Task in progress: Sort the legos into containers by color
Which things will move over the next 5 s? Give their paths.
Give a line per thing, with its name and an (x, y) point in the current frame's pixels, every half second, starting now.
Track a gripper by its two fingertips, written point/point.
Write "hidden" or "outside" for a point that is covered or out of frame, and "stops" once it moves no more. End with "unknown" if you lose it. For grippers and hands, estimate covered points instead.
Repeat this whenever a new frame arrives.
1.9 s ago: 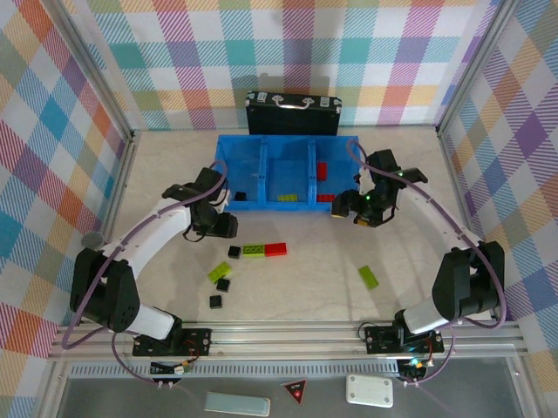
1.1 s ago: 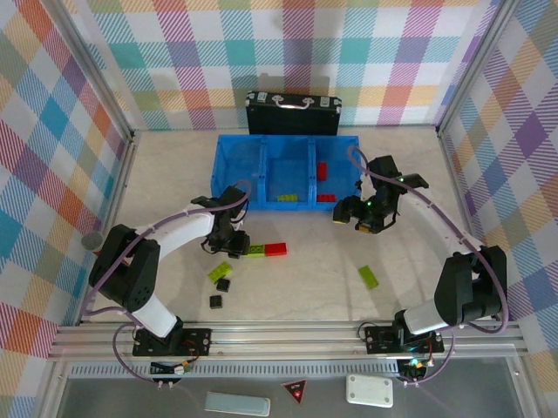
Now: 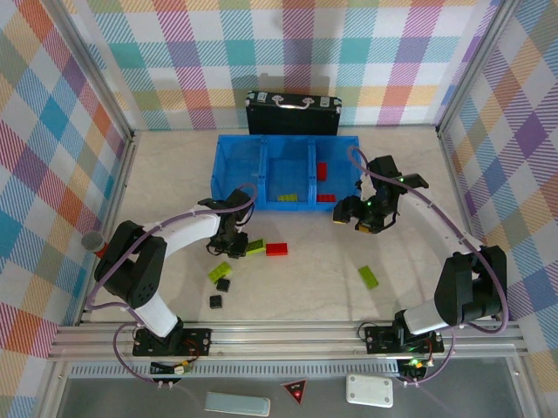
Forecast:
small black lego brick: (234, 253) (233, 244) hidden hidden hidden (234, 182) stops
robot's left gripper: (229, 250)/(240, 252) (229, 242)/(239, 244) (234, 215)/(243, 215) (236, 192)/(245, 192) (232, 177)/(241, 178) (228, 180)/(236, 181) (227, 181)/(237, 183) (227, 181)/(238, 183) (223, 169)/(235, 171) (218, 193)/(231, 194) (222, 225)/(244, 219)
robot's right gripper: (336, 221)/(355, 227) (336, 221)/(356, 228) (340, 223)/(359, 229) (345, 224)/(365, 230) (349, 228)/(370, 234) (349, 230)/(370, 235) (349, 230)/(371, 235) (349, 229)/(371, 235) (346, 230)/(366, 235) (328, 231)/(348, 234) (319, 229)/(340, 231)

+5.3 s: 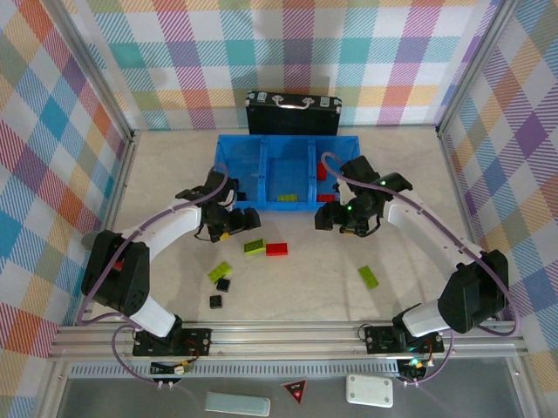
lime green lego brick: (255, 247) (255, 247) (256, 246) (256, 248) (253, 248) (250, 248) (248, 246) (251, 233) (264, 211) (284, 194) (295, 190)
robot's left gripper: (230, 235)/(256, 227) (240, 248)/(264, 239) (248, 248)/(266, 241) (247, 249)/(266, 242) (247, 252)/(268, 246) (238, 250)/(260, 246) (238, 249)/(258, 246) (240, 239)/(258, 238) (255, 207)/(273, 206) (277, 191)/(294, 189) (289, 190)/(305, 188)
robot's right gripper: (319, 228)/(340, 231) (320, 227)/(341, 230) (320, 227)/(341, 230) (320, 228)/(341, 230) (321, 228)/(342, 231) (322, 230)/(343, 232) (322, 230)/(343, 232) (323, 230)/(344, 233) (328, 232)/(350, 234) (337, 239)/(359, 242) (341, 243)/(364, 246)

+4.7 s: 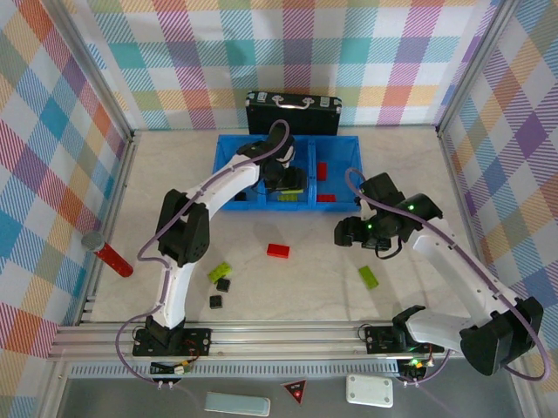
robot's left gripper: (285, 188)/(302, 186) (288, 194)/(304, 192) (285, 198)/(304, 196) (284, 198)/(304, 196) (279, 194)/(300, 192) (280, 191)/(297, 189) (281, 186)/(297, 184) (258, 185)/(276, 184) (200, 199)/(219, 195) (179, 207)/(199, 205) (177, 207)/(198, 206)
robot's right gripper: (339, 240)/(362, 243) (341, 244)/(364, 247) (341, 245)/(365, 247) (341, 245)/(365, 247) (342, 245)/(365, 247) (341, 245)/(365, 248) (341, 246)/(364, 248) (331, 245)/(353, 247) (298, 243)/(321, 245) (273, 248)/(297, 251) (266, 249)/(292, 252)

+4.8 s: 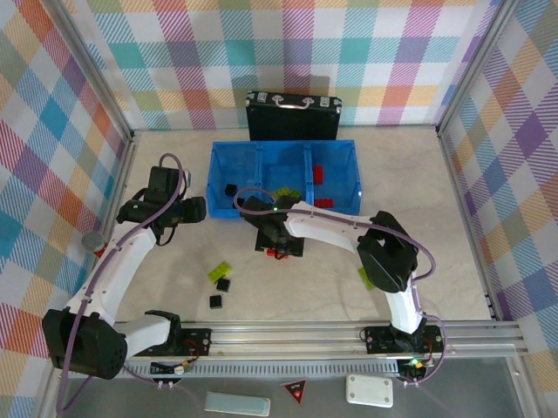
red lego brick: (278, 251) (278, 251) (277, 251) (277, 249) (285, 244) (309, 232) (333, 210) (331, 182) (331, 174) (331, 170) (333, 169)
robot's right gripper: (268, 247)/(293, 250) (266, 250)/(290, 253) (267, 251)/(288, 253) (268, 250)/(288, 251) (274, 245)/(295, 242) (299, 233)/(321, 229) (324, 212)/(345, 210) (322, 182)/(342, 180) (326, 174)/(345, 171) (323, 165)/(342, 162) (322, 164)/(342, 162)

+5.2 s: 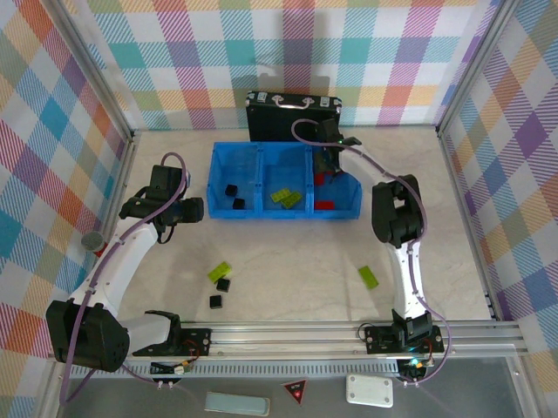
lime green lego brick: (220, 272) (220, 272) (220, 272) (220, 272) (220, 272) (220, 272) (219, 273) (220, 272) (226, 258) (244, 229) (266, 200)
robot's left gripper: (174, 208)/(195, 208) (180, 210)/(200, 210) (191, 220)/(213, 218) (197, 251)/(222, 246) (205, 268)/(230, 259) (206, 275)/(231, 265) (208, 276)/(231, 267) (210, 276)/(230, 268) (217, 260)/(237, 253) (235, 229)/(256, 223) (260, 198)/(281, 194)
robot's right gripper: (322, 166)/(343, 164) (326, 162)/(349, 161) (335, 195)/(358, 195) (341, 215)/(363, 215) (342, 217)/(365, 217) (343, 218)/(366, 218) (344, 218)/(366, 218) (345, 218)/(367, 218) (347, 218)/(370, 218) (354, 222)/(378, 222) (361, 225)/(385, 226)

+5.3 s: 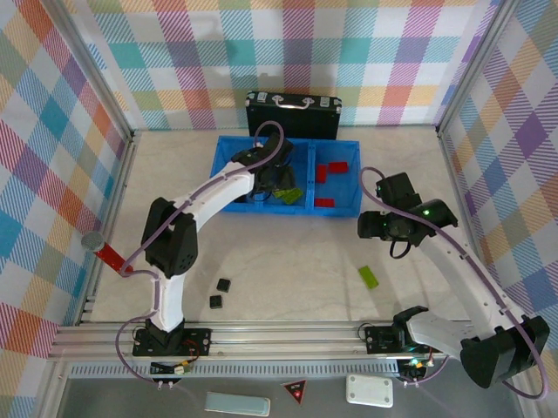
lime green lego brick: (276, 185) (281, 173) (284, 175) (284, 181) stops
robot's left gripper: (267, 185)/(287, 182) (277, 168)/(295, 165) (276, 170)/(293, 168) (274, 178)/(294, 175) (272, 179)/(294, 176) (275, 164)/(294, 160) (266, 158)/(286, 154) (234, 177)/(255, 174) (200, 180)/(222, 179) (199, 194)/(221, 194) (200, 192)/(221, 192)
robot's right gripper: (366, 228)/(390, 228) (370, 231)/(396, 233) (371, 233)/(396, 234) (371, 233)/(397, 234) (372, 233)/(397, 234) (371, 233)/(396, 235) (366, 237)/(390, 238) (360, 245)/(383, 247) (357, 255)/(380, 260) (357, 266)/(379, 274) (352, 275)/(373, 281)

